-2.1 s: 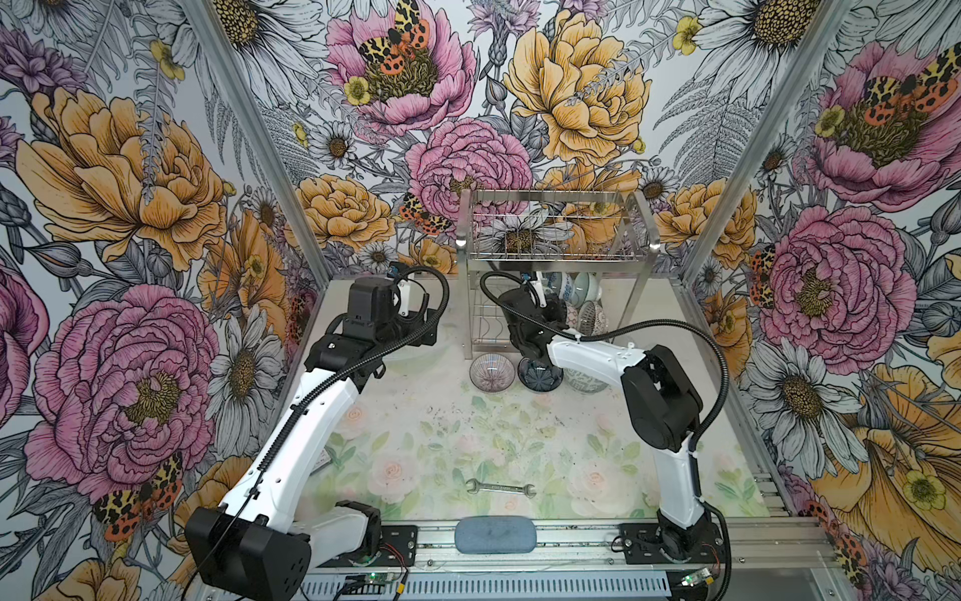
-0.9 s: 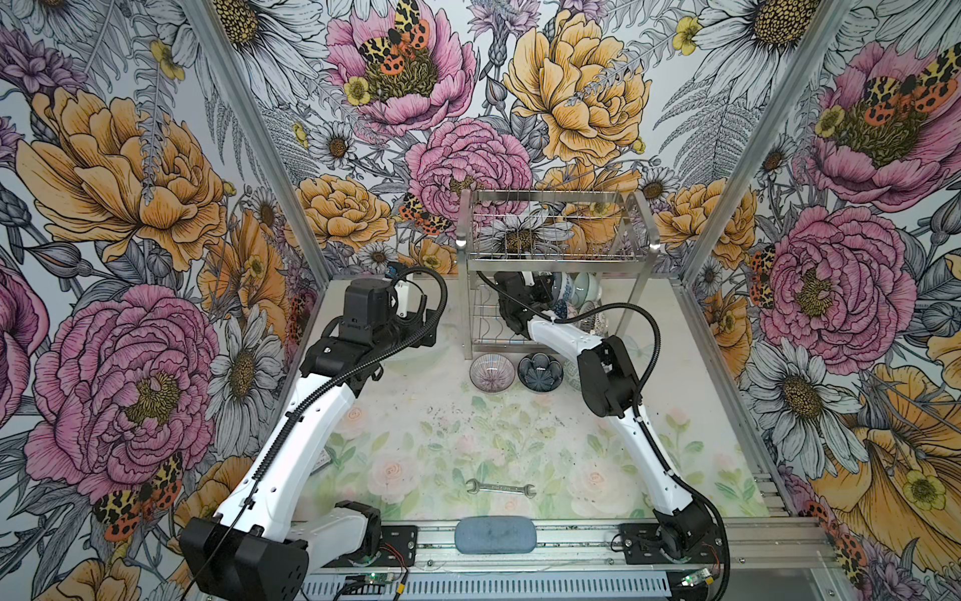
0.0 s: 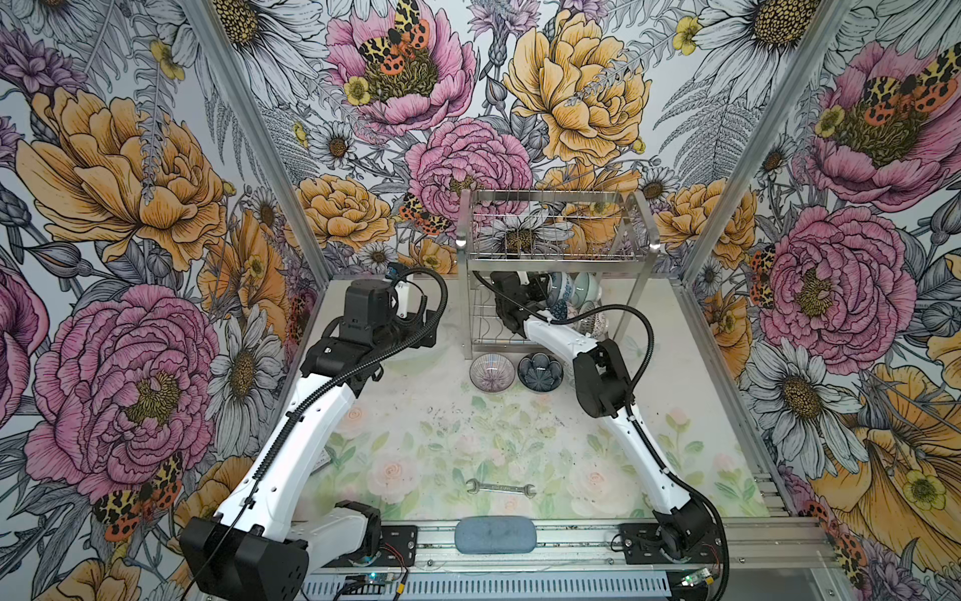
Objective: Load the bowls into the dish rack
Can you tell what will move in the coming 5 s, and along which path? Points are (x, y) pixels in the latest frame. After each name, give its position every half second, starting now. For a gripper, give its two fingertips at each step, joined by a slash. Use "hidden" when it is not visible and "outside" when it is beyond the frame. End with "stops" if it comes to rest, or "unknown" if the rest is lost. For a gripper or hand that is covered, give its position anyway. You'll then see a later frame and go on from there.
pink striped bowl: (493, 373) (493, 373) (493, 373) (493, 373) (493, 373) (493, 373) (496, 366) (501, 355) (507, 344) (513, 338) (517, 337)
left gripper: (434, 341)/(434, 313) (434, 341)/(434, 313) (434, 341)/(434, 313) (445, 347)/(446, 320) (471, 371)/(472, 349) (480, 381)/(480, 366) (485, 373)/(485, 363) (489, 362)/(489, 351) (494, 350)/(494, 340) (499, 345)/(500, 332) (503, 347)/(505, 325)
right gripper: (533, 279)/(545, 279) (529, 279)/(547, 279) (535, 290)/(554, 290) (535, 316)/(553, 313) (544, 346)/(549, 331) (557, 356)/(554, 335) (550, 356)/(546, 336) (537, 354)/(532, 334) (525, 352)/(519, 333) (523, 348)/(519, 331) (530, 338)/(529, 328)

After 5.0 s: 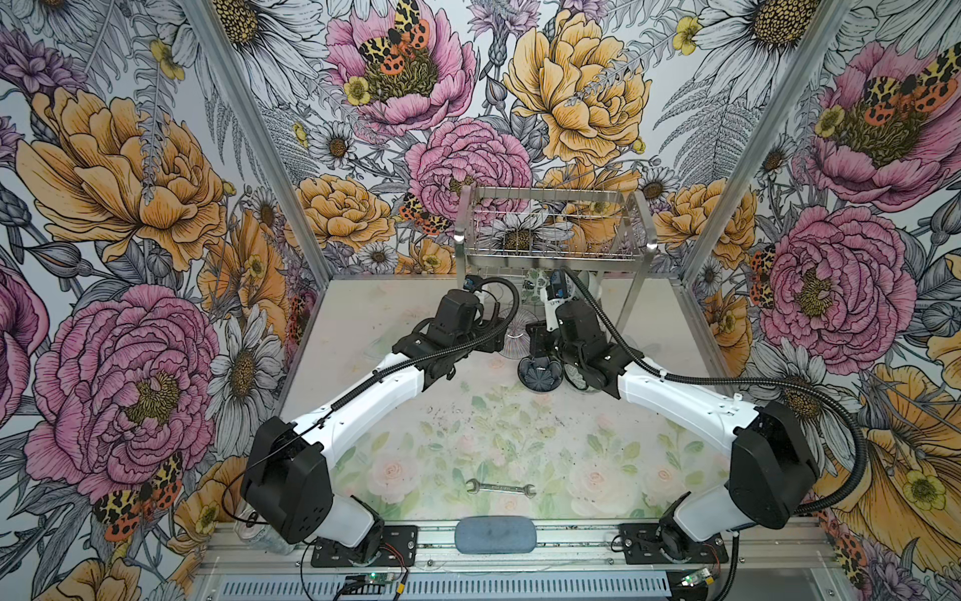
left gripper: (503, 347)/(505, 325) (441, 337)/(441, 310) (433, 347)/(435, 321) (432, 349)/(434, 322) (432, 349)/(434, 322) (432, 349)/(434, 322) (433, 349)/(434, 322) (433, 349)/(436, 322) (434, 350)/(437, 323) (460, 358)/(462, 333) (492, 367)/(493, 346)
right gripper: (530, 338)/(529, 328) (524, 317)/(529, 310) (532, 311)/(541, 308) (537, 313)/(546, 310) (538, 313)/(547, 310) (534, 313)/(546, 310) (533, 312)/(548, 309) (538, 310)/(555, 307) (543, 308)/(562, 305) (548, 322)/(561, 314) (553, 340)/(559, 326)

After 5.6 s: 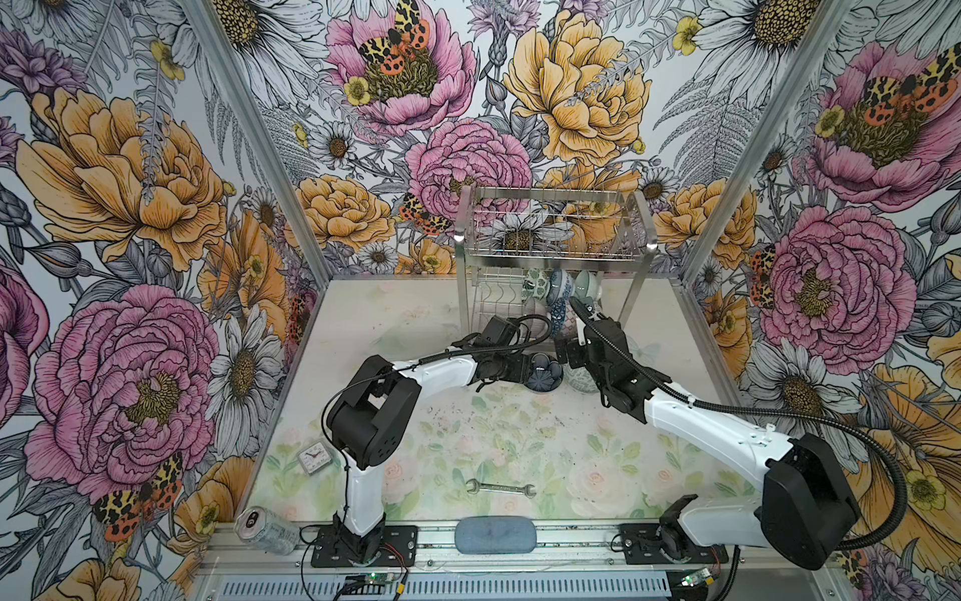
dark blue patterned bowl: (541, 373) (542, 376) (532, 383) (516, 357) (508, 346) (508, 340) (508, 340) (508, 340) (509, 340) (508, 336) (505, 322)
left gripper: (530, 379)/(530, 361) (527, 377)/(527, 368) (517, 383)/(517, 374) (501, 361)/(501, 352) (493, 351)/(493, 342) (493, 346)/(493, 337) (493, 346)/(493, 337) (493, 346)/(493, 336) (493, 349)/(495, 332) (483, 350)/(486, 326) (458, 347)/(461, 321)
right gripper: (560, 361)/(557, 340) (560, 361)/(557, 340) (560, 362)/(556, 340) (552, 362)/(549, 339) (530, 366)/(526, 342) (518, 370)/(514, 346) (517, 364)/(513, 345) (518, 355)/(516, 342) (522, 349)/(520, 338) (520, 344)/(519, 334) (512, 332)/(515, 322)

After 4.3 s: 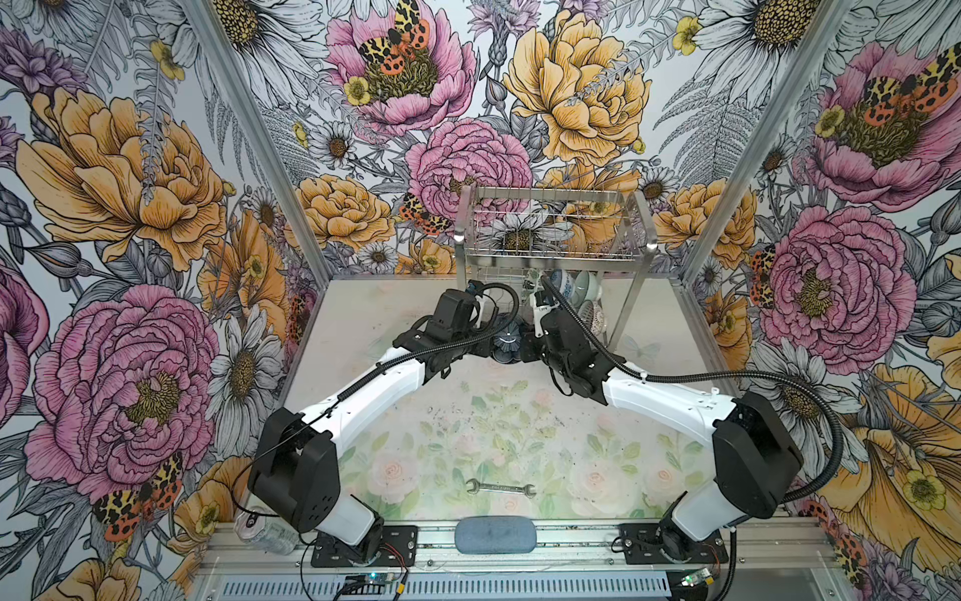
dark blue patterned bowl: (509, 341) (506, 327) (503, 316) hidden hidden hidden hidden hidden hidden hidden hidden
left gripper: (493, 352)/(495, 328) (468, 348)/(471, 323) (445, 346)/(448, 319) (440, 347)/(443, 320) stops
right gripper: (522, 349)/(521, 338) (515, 337)/(517, 327) (510, 323)/(515, 314) (515, 298)/(524, 295) (516, 281)/(525, 280) (514, 278)/(523, 277) (512, 277)/(521, 275) (512, 276)/(521, 275) (512, 276)/(521, 275) (504, 276)/(519, 275) (501, 276)/(518, 275)

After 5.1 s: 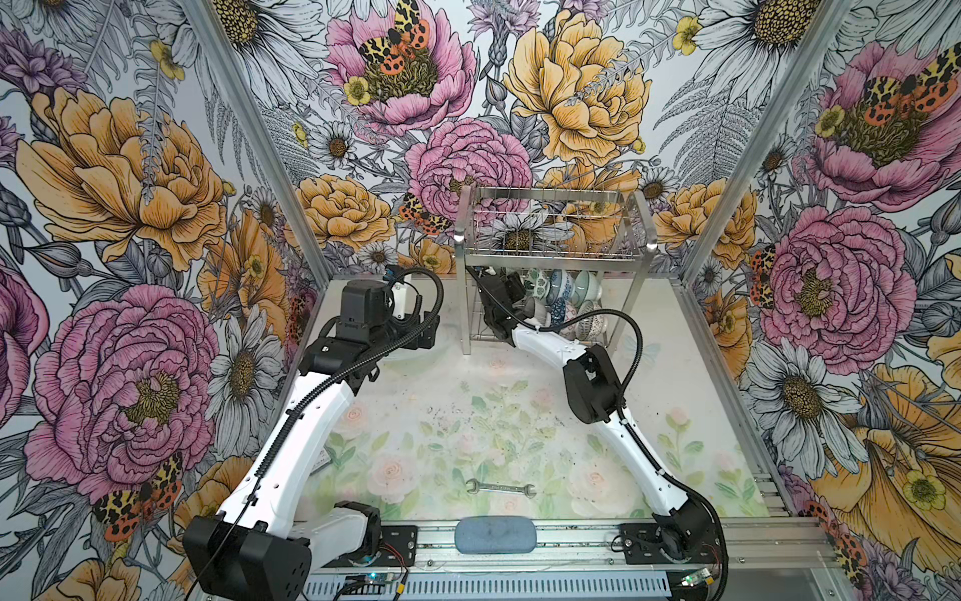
pale green patterned bowl: hidden hidden (587, 373) (587, 373) (587, 373) (587, 373) (587, 373) (588, 373) (580, 371) (559, 365) (530, 349)
left gripper: (434, 344)/(437, 316) (434, 344)/(437, 316) (435, 344)/(438, 316) (446, 347)/(449, 320) (493, 363)/(499, 339) (544, 379)/(550, 358) (572, 381)/(577, 365) (576, 378)/(579, 367) (565, 374)/(566, 366) (542, 367)/(544, 358) (512, 353)/(514, 344)
right gripper: (500, 276)/(518, 275) (513, 277)/(532, 277) (525, 281)/(544, 280) (519, 321)/(526, 305) (560, 352)/(554, 330) (591, 355)/(588, 329) (597, 360)/(594, 334) (600, 361)/(597, 334) (600, 362)/(597, 334) (599, 364)/(596, 336) (580, 361)/(574, 333)

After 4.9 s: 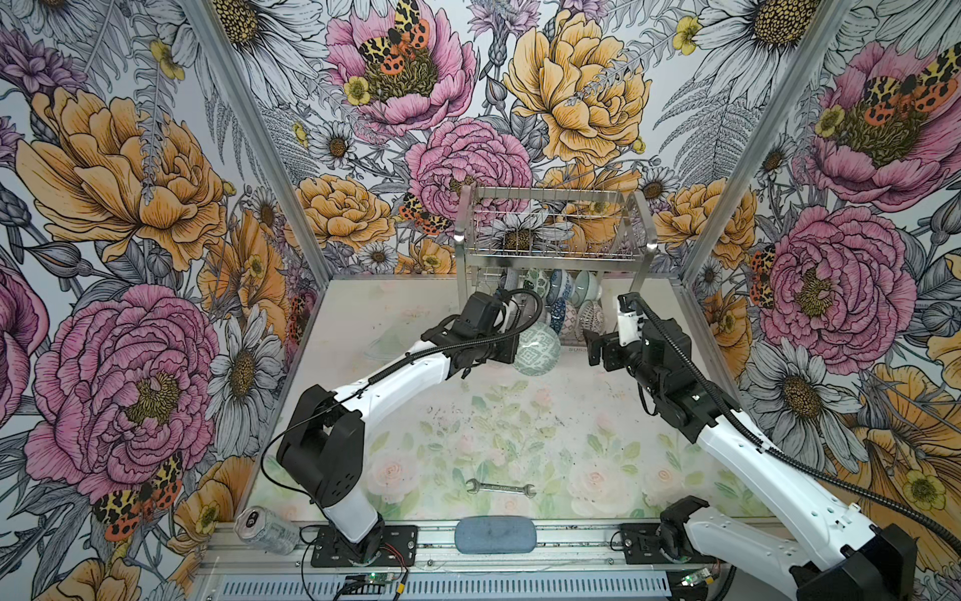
pale green patterned bowl: (535, 350) (514, 343) (509, 338) (507, 336) (506, 332) (506, 325) (505, 317) hidden hidden hidden hidden
left gripper: (517, 355)/(518, 346) (499, 347)/(500, 338) (494, 343)/(495, 332) (491, 348)/(494, 327) (481, 352)/(484, 325) (459, 356)/(462, 329) (440, 358)/(443, 330) stops
right gripper: (592, 362)/(587, 334) (542, 357)/(533, 330) (527, 347)/(520, 326) (521, 342)/(516, 327) (515, 336)/(514, 326) (512, 331)/(514, 322) (507, 325)/(512, 317) (502, 313)/(511, 309) stops

